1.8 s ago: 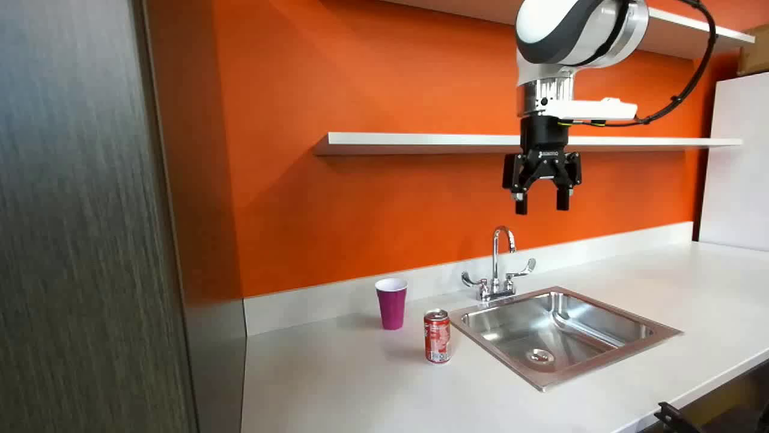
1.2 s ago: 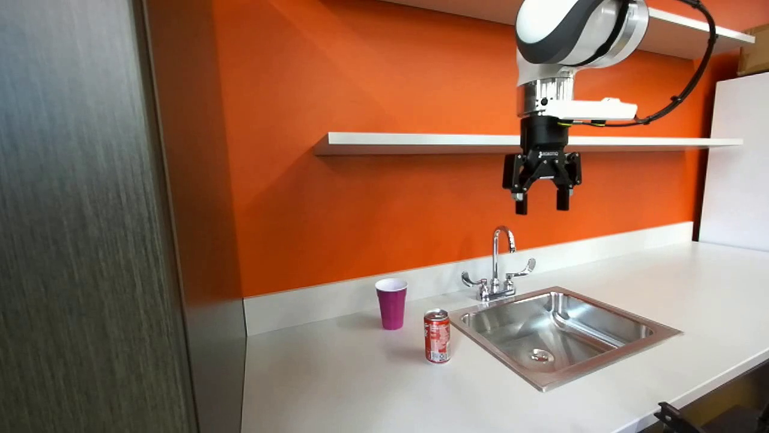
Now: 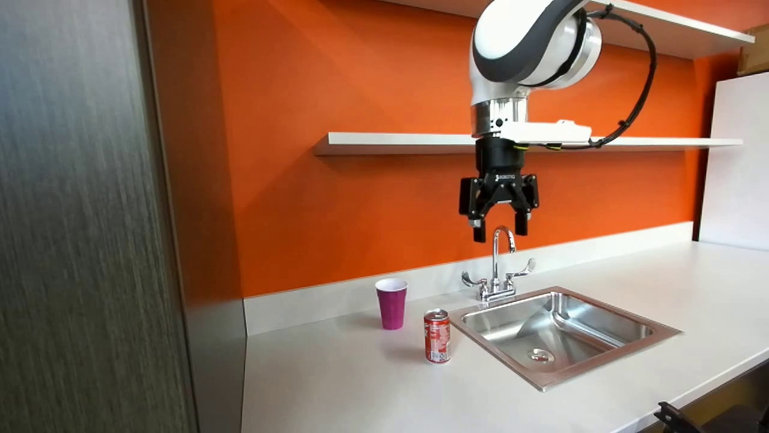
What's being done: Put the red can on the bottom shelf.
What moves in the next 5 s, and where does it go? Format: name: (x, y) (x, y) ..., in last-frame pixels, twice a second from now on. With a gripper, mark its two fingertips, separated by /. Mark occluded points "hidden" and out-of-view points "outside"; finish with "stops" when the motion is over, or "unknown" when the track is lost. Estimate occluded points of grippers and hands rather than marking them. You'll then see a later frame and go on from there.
gripper: (520, 234)/(484, 241) (502, 265)/(463, 273) (492, 297)/(451, 305) (485, 322)/(445, 331) (477, 331)/(440, 341) (473, 338)/(437, 349) (469, 342)/(433, 353) (465, 341)/(429, 349) (461, 335)/(424, 339) (460, 325)/(423, 328) (455, 324)/(419, 327)

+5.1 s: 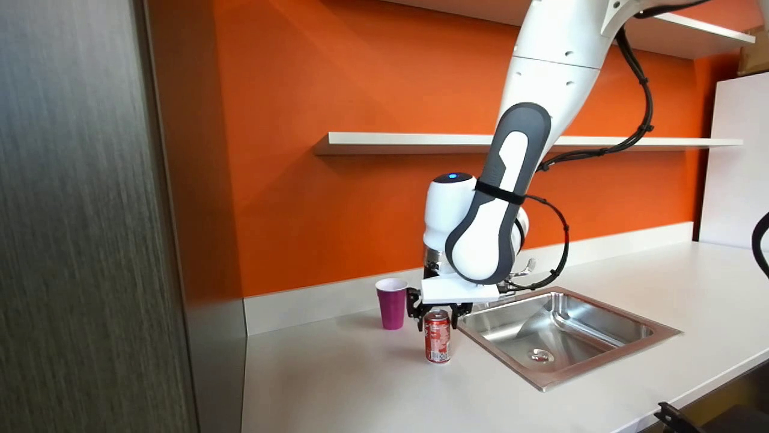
red can: (437, 337) (436, 337) (437, 329) (436, 308) (439, 271) (445, 227) (448, 174) (439, 122) (428, 89) (419, 81) (412, 91)
gripper: (452, 326)/(420, 329) (448, 328)/(424, 330) (449, 324)/(424, 326) (448, 299)/(423, 303) (451, 261)/(424, 265) (459, 217)/(431, 218) (468, 163)/(439, 164) (455, 110)/(426, 108) (444, 70)/(416, 67) (434, 69)/(408, 68) (425, 83)/(401, 82)

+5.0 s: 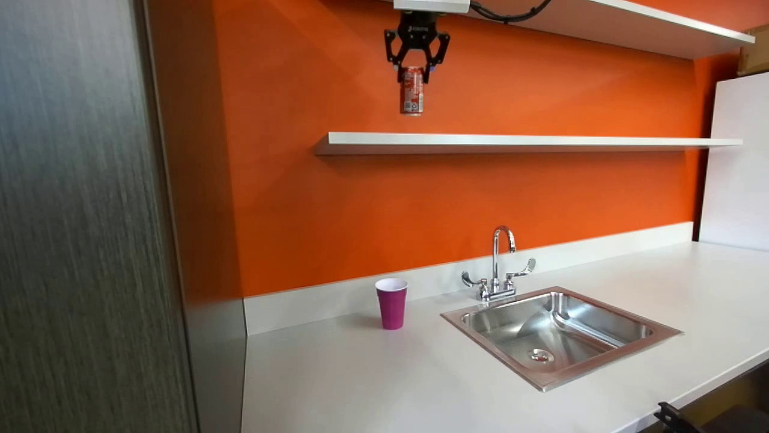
red can: (412, 91) (408, 103) (406, 109) stops
gripper: (425, 83)/(401, 82) (419, 94)/(397, 95) (418, 101)/(396, 102) (416, 106)/(394, 106) (417, 107)/(393, 108) (421, 100)/(388, 100) (424, 93)/(390, 93) (430, 87)/(395, 88) (444, 81)/(406, 84) (467, 102)/(426, 106) (488, 144)/(450, 152)

